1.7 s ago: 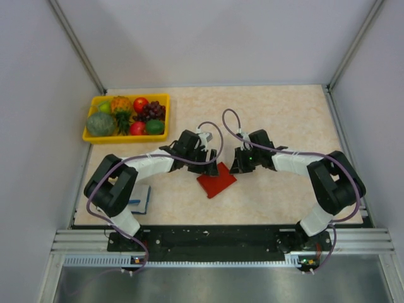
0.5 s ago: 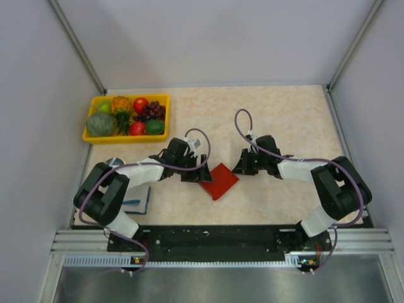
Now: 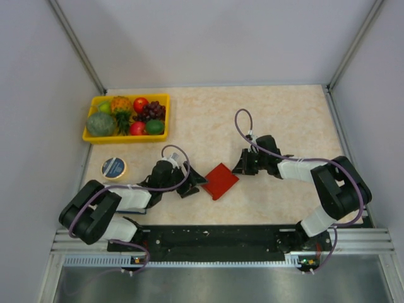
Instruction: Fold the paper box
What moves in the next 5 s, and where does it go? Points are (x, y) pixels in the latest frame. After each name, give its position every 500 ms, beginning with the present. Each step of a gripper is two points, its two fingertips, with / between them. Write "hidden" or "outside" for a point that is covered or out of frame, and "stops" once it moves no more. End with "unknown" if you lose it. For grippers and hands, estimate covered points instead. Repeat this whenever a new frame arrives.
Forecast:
red paper box: (220, 181) (220, 181) (220, 181) (211, 174) (210, 180) (215, 184) (221, 186) (227, 189) (228, 192) (227, 191) (225, 188)
robot's left gripper: (199, 189)/(208, 181) (207, 189)/(212, 182) (207, 184)/(209, 181) (201, 177)/(201, 173) (199, 189)/(199, 184) (199, 190)/(199, 184) (198, 191)/(199, 181) (186, 176)/(191, 177) (203, 182)/(206, 186) (207, 176)/(211, 179) (199, 173)/(204, 176)
robot's right gripper: (234, 172)/(234, 172) (234, 172)/(234, 172) (234, 174)/(238, 175) (218, 190)/(226, 170) (213, 198)/(216, 179) (210, 196)/(212, 180) (216, 191)/(216, 187) (229, 191)/(230, 188) (226, 192)/(227, 189) (225, 192)/(226, 189) (223, 187)/(224, 184)

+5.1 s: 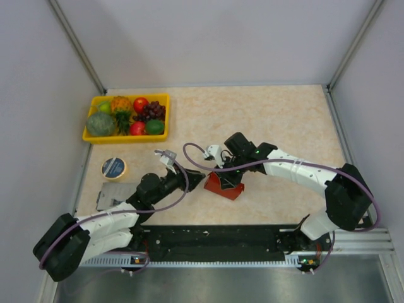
robot's left gripper: (200, 172)/(205, 174) (209, 167)/(211, 170) (212, 173)/(214, 175) (214, 174)/(214, 174) (211, 172)/(211, 172) (209, 171)/(209, 171) (206, 174)/(206, 174) stops

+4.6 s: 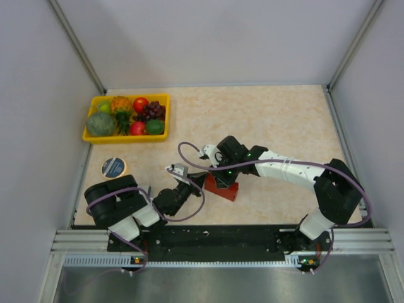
robot's right gripper: (218, 185)/(220, 183) (219, 185)/(221, 182) (218, 179)/(227, 168) (244, 179)/(247, 178) (240, 185)/(243, 185) (240, 186)/(240, 186) (241, 184)/(241, 184) (241, 186)/(241, 186) (240, 189)/(240, 189) (237, 188)/(250, 185) (234, 183)/(239, 182)

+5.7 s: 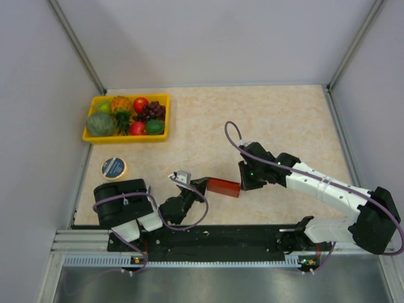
robot's left gripper: (207, 180)/(207, 180) (207, 180)/(207, 180) (207, 180)/(207, 180) (207, 180)/(207, 180) (207, 180)/(207, 180) (207, 179)/(207, 179) (206, 180)/(212, 182) (191, 189)/(198, 188) (192, 183)/(206, 191) (212, 177)/(218, 195) (216, 172)/(220, 187)
robot's right gripper: (242, 188)/(245, 187) (241, 187)/(245, 187) (239, 185)/(241, 185) (240, 185)/(240, 185) (240, 186)/(240, 186) (240, 183)/(240, 183) (239, 181)/(239, 181) (237, 180)/(237, 180) (237, 181)/(237, 181) stops

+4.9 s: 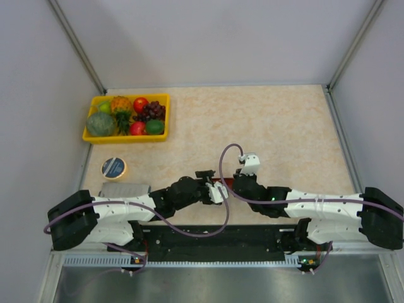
robot's left gripper: (215, 172)/(220, 188) (217, 177)/(219, 185) (219, 178)/(220, 183) (220, 177)/(221, 181) (220, 177)/(221, 181) (220, 177)/(222, 181) (220, 177)/(222, 180) (220, 177)/(221, 179) (221, 177)/(222, 179) (221, 176)/(224, 181) (196, 164)/(210, 171)
robot's right gripper: (234, 181)/(234, 181) (234, 181)/(234, 181) (234, 194)/(246, 191) (230, 173)/(243, 177) (229, 178)/(238, 183) (230, 173)/(238, 177) (228, 172)/(236, 177) (228, 175)/(232, 179) (234, 170)/(237, 173) (235, 170)/(236, 171) (236, 169)/(237, 169)

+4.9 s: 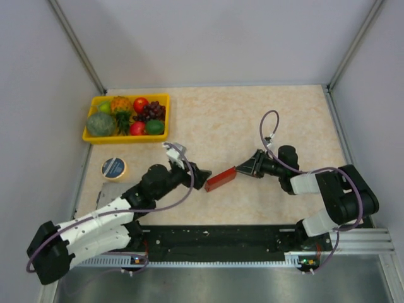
red paper box: (221, 179) (220, 179) (221, 179) (223, 177) (225, 176) (225, 181) (225, 182) (227, 172) (233, 142) (262, 125) (277, 112)
robot's left gripper: (196, 164)/(210, 171) (201, 187)/(209, 180) (205, 186)/(208, 179) (209, 186)/(210, 184) (210, 183)/(211, 182) (200, 193)/(210, 193) (168, 172)/(179, 175) (161, 174)/(173, 179) (161, 174)/(173, 179) (177, 173)/(190, 179) (185, 172)/(196, 178)
robot's right gripper: (236, 169)/(237, 169) (235, 169)/(236, 169) (234, 169)/(235, 169) (235, 165)/(236, 165) (239, 165)/(239, 165) (253, 177)/(264, 179) (222, 192)/(231, 177) (222, 192)/(225, 178) (232, 149)/(237, 144) (263, 119)/(270, 116) (280, 107)/(286, 106)

